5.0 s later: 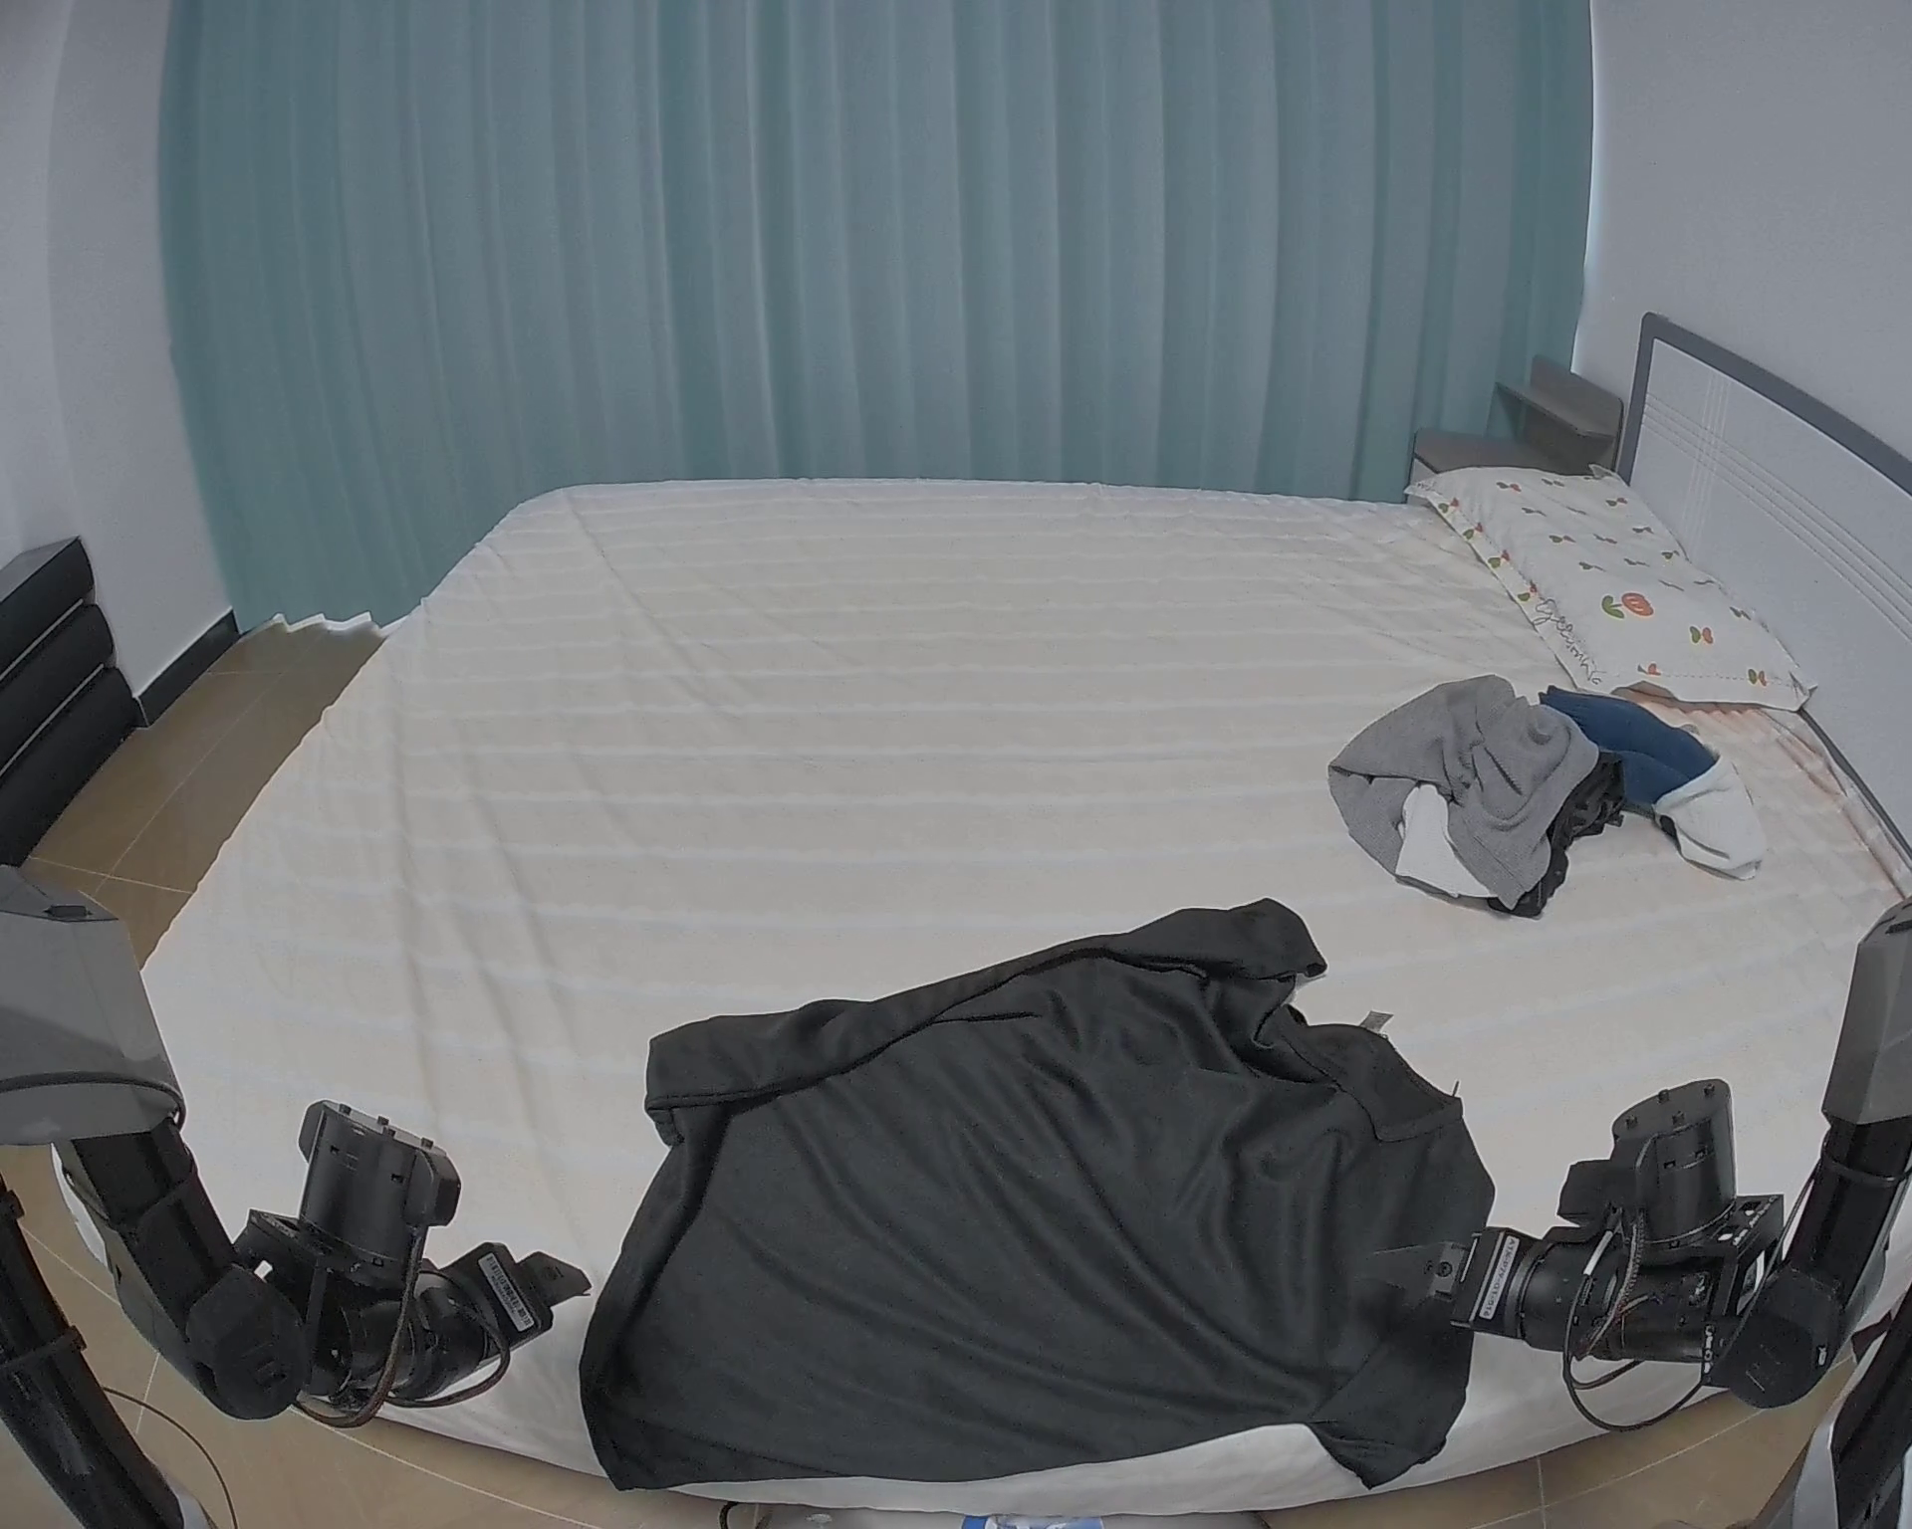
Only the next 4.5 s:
black T-shirt: (1049, 1224) (1057, 1227) (1066, 1229) (1070, 1230) (1058, 1227) (1034, 1183) (1029, 1172) stops
robot's left gripper: (471, 1342)/(583, 1277) (538, 1243)/(642, 1157) (627, 1123)/(730, 1032) (680, 1086)/(697, 1072) (670, 986)/(675, 981) (647, 838)/(652, 833) (653, 867)/(658, 862) (595, 951)/(672, 864) (568, 1066)/(644, 968) (572, 1124)/(644, 1018)
robot's right gripper: (1377, 1250)/(1478, 1283) (1370, 1247)/(1468, 1284) (1363, 1247)/(1460, 1286) (1357, 1254)/(1455, 1292) (1354, 1233)/(1449, 1273) (1385, 1143)/(1469, 1200) (1377, 1020)/(1454, 1088) (1332, 969)/(1413, 1042) (1295, 977)/(1387, 1039) (1254, 980)/(1356, 1010)

